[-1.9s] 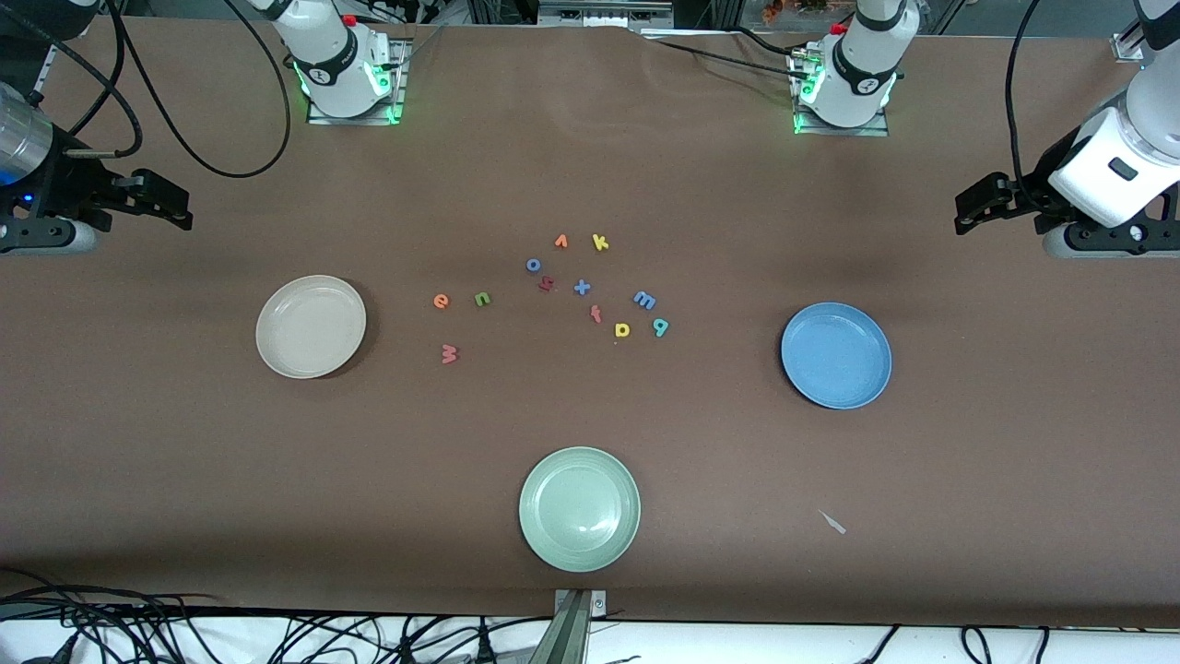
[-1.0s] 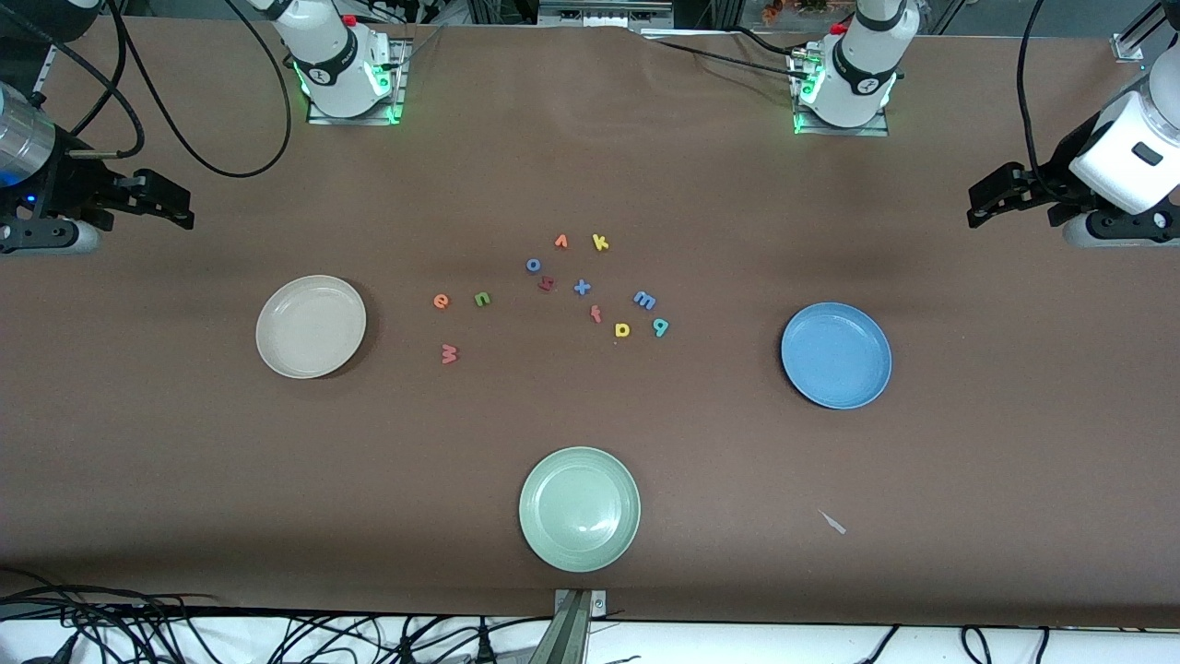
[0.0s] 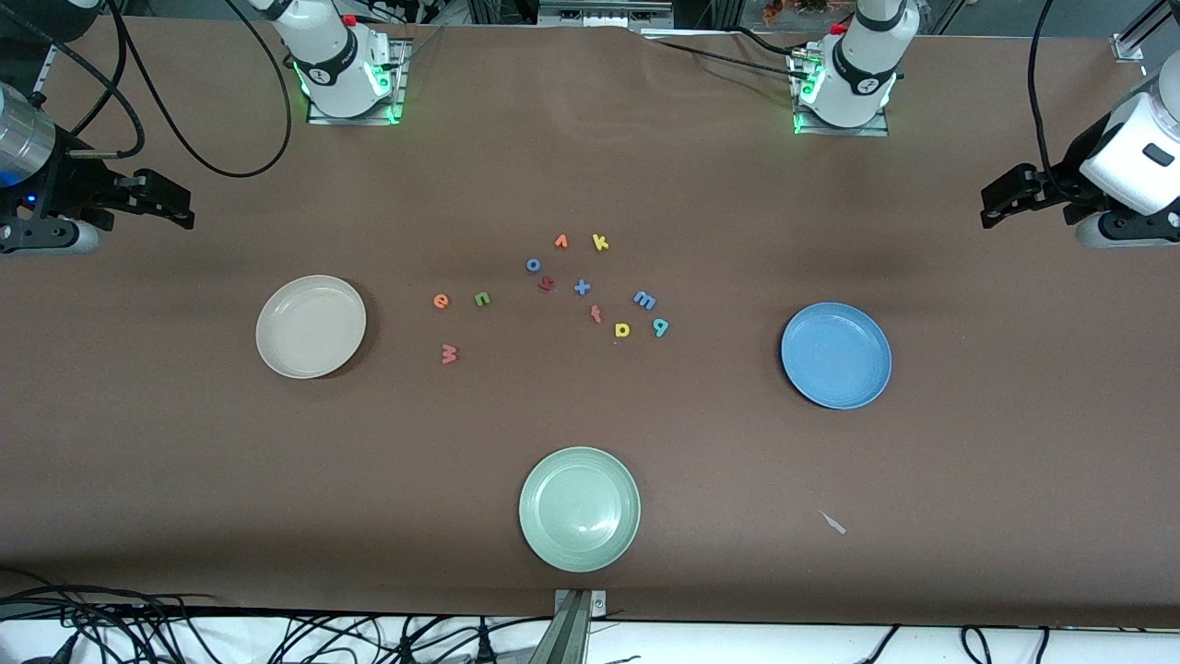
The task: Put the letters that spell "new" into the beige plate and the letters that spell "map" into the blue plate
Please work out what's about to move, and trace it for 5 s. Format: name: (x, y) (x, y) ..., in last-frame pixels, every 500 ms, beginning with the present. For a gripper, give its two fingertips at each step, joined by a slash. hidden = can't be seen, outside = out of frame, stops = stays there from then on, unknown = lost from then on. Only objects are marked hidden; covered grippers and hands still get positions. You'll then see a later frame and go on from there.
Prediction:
robot's left gripper: (986, 220)/(1063, 217) (987, 220)/(1064, 217) (986, 220)/(1064, 217) (987, 220)/(1064, 217) (987, 221)/(1064, 218) (963, 225)/(1040, 224) (965, 231)/(1040, 230) (975, 229)/(1052, 228) (971, 228)/(1048, 228) (961, 230)/(1037, 231) (841, 258)/(907, 268)

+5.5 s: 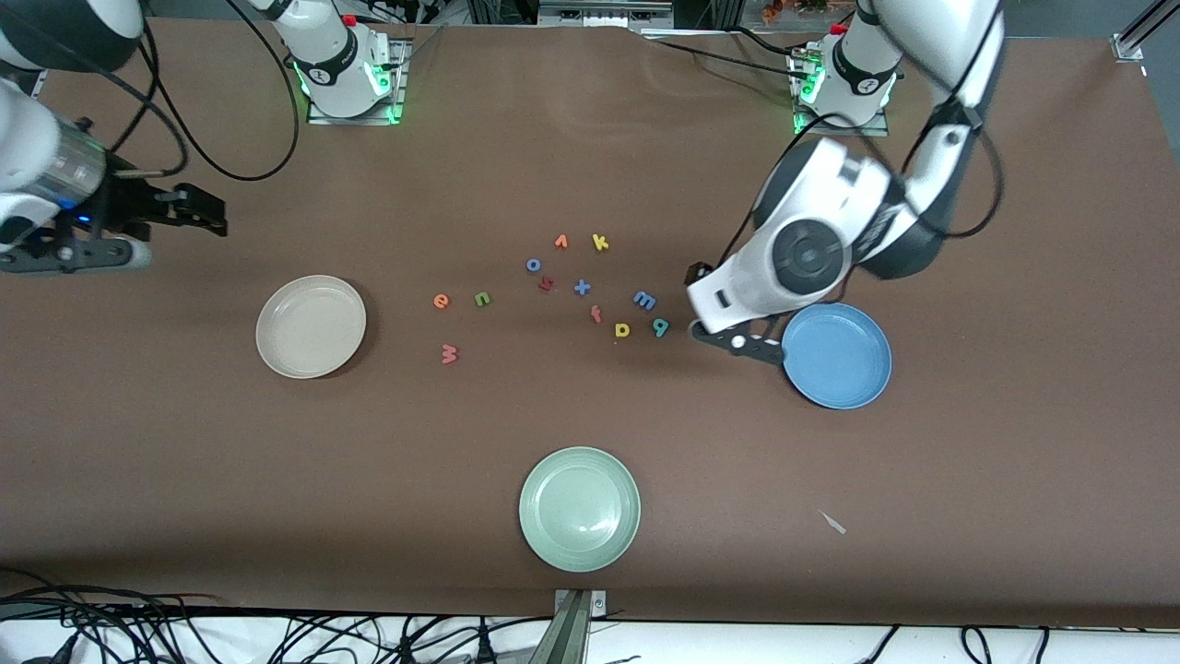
robot's left gripper: (704, 285)/(758, 302) (653, 306)/(701, 321) (601, 323)/(647, 331) (606, 327)/(648, 334) (609, 326)/(641, 331) (611, 326)/(638, 329) (624, 329)/(638, 331) (742, 313)/(756, 321) (815, 323)/(828, 332) (809, 327)/(821, 336) (795, 319)/(835, 346)
robot's right gripper: (149, 233)/(219, 229) (271, 275)/(334, 259) (367, 332)/(422, 326) (405, 347)/(455, 344) (417, 347)/(464, 343) (424, 353)/(467, 350) (442, 355)/(457, 354) (416, 355)/(430, 354) (348, 343)/(363, 339) (311, 327)/(332, 320) (332, 317)/(380, 304)

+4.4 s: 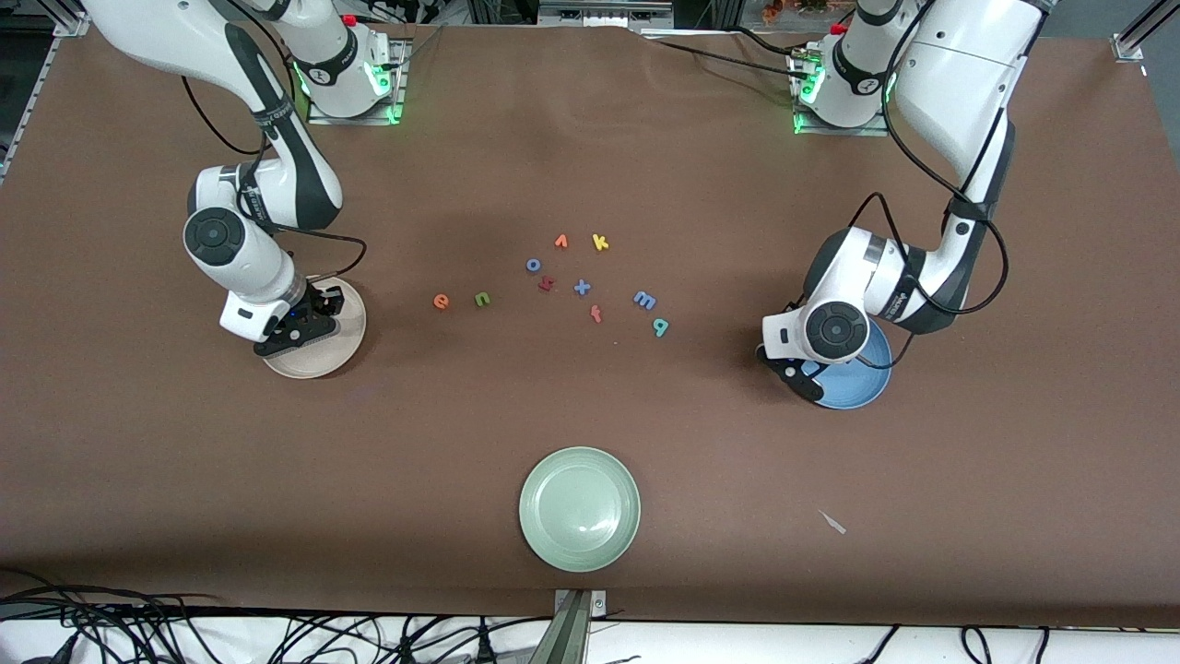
robot's left gripper: (809, 327)/(821, 336) (801, 321)/(836, 346) (728, 317)/(779, 335) (640, 340)/(690, 343) (634, 323)/(676, 324) (643, 321)/(675, 321) (654, 324)/(669, 324) (719, 316)/(736, 318) (812, 329)/(826, 338) (842, 323)/(854, 334) (833, 326)/(846, 340)
robot's right gripper: (313, 328)/(329, 322) (327, 318)/(374, 304) (362, 307)/(410, 301) (400, 293)/(447, 299) (415, 293)/(460, 299) (419, 294)/(465, 291) (420, 300)/(465, 292) (420, 301)/(456, 294) stops

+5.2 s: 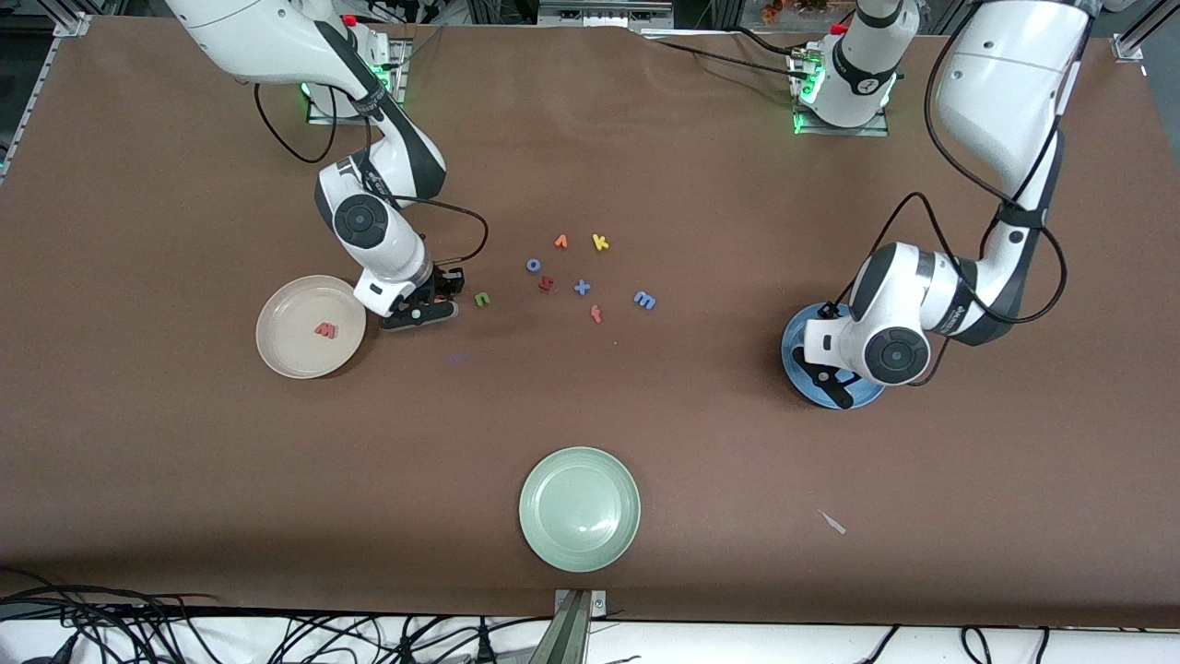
robot's left gripper: (834, 321)/(857, 344) (790, 308)/(833, 340) (726, 299)/(776, 316) (682, 302)/(733, 302) (640, 309)/(685, 290) (630, 310)/(664, 282) (626, 310)/(649, 288) (631, 306)/(648, 290) (645, 301)/(654, 292) (719, 287)/(732, 278) (807, 314)/(822, 309)
robot's right gripper: (429, 302)/(449, 298) (430, 304)/(450, 299) (433, 304)/(448, 301) (422, 310)/(436, 307) (332, 326)/(346, 320) (306, 317)/(321, 310) (318, 316)/(364, 303) (384, 303)/(432, 291) (432, 305)/(477, 289) (452, 308)/(495, 289) (461, 309)/(498, 291)

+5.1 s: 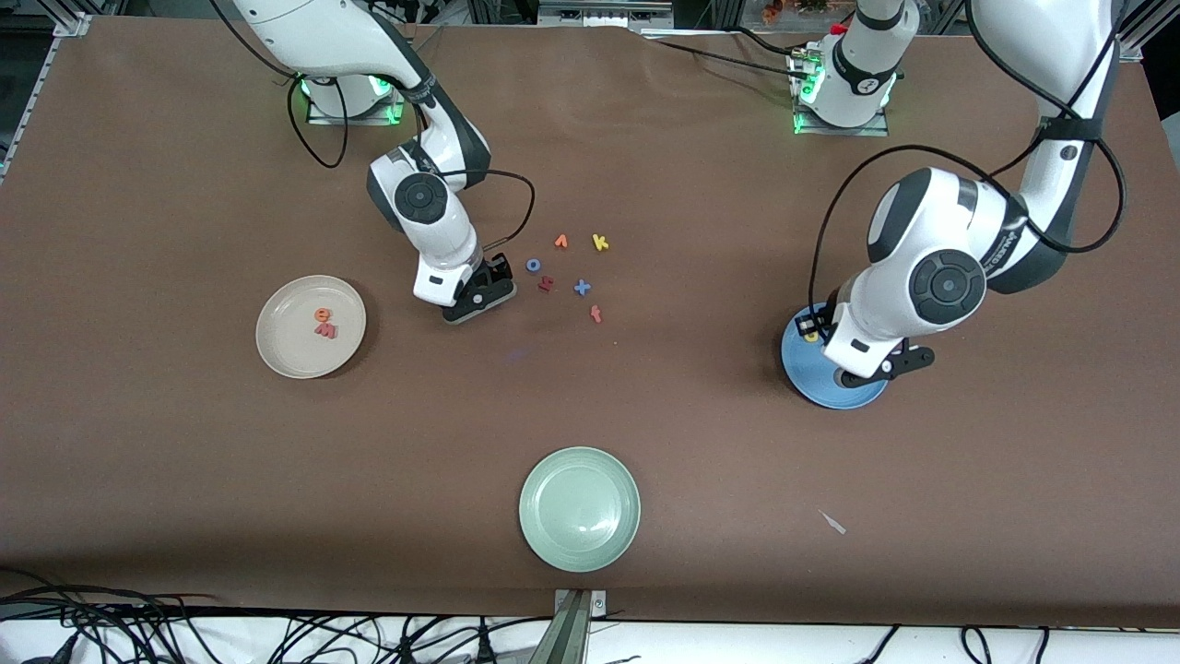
robot's left gripper: (813, 321)/(828, 317) (812, 343)/(827, 340) (831, 350)/(867, 352) (847, 374)/(909, 376) (918, 313)/(997, 311) (944, 252)/(1019, 252) (964, 221)/(1041, 229) (960, 211)/(1036, 218) (973, 209)/(1049, 214) stops
robot's right gripper: (464, 308)/(499, 291) (471, 306)/(495, 293) (474, 305)/(492, 296) (476, 304)/(488, 298) (420, 322)/(432, 315) (338, 329)/(350, 322) (308, 323)/(331, 312) (298, 313)/(346, 292) (275, 275)/(330, 258) (232, 246)/(295, 229) (157, 222)/(227, 208)

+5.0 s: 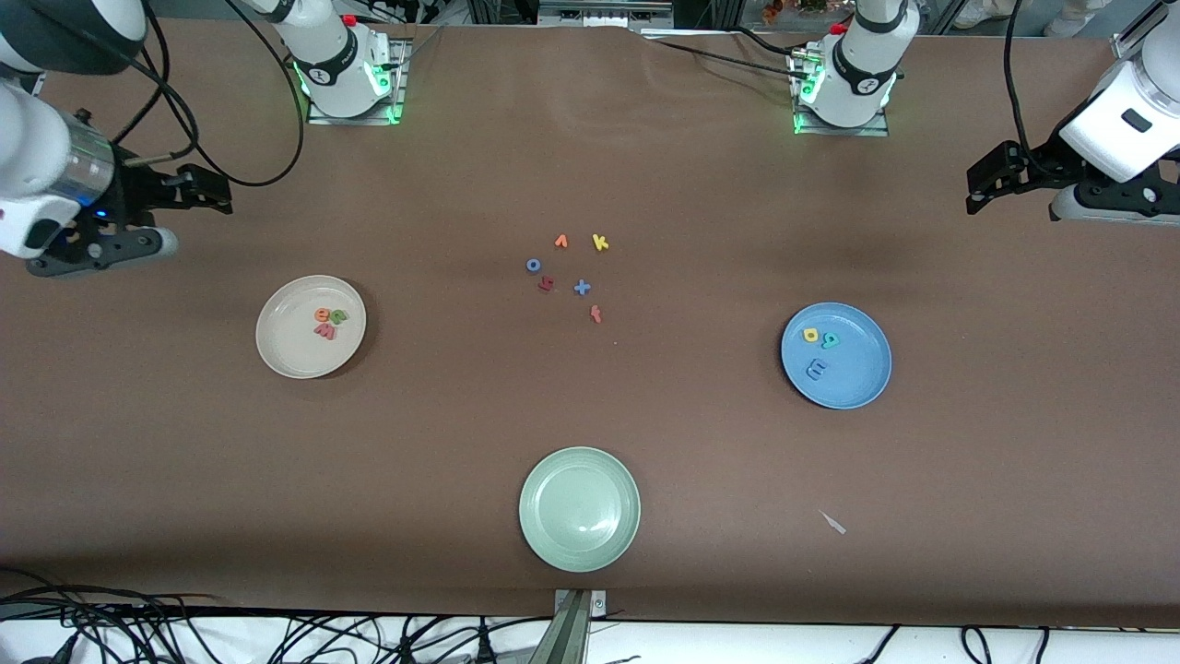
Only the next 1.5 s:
robot's right gripper: (157, 222)/(227, 208) (127, 228)/(199, 220) (127, 228)/(199, 223) (128, 242)/(200, 237)

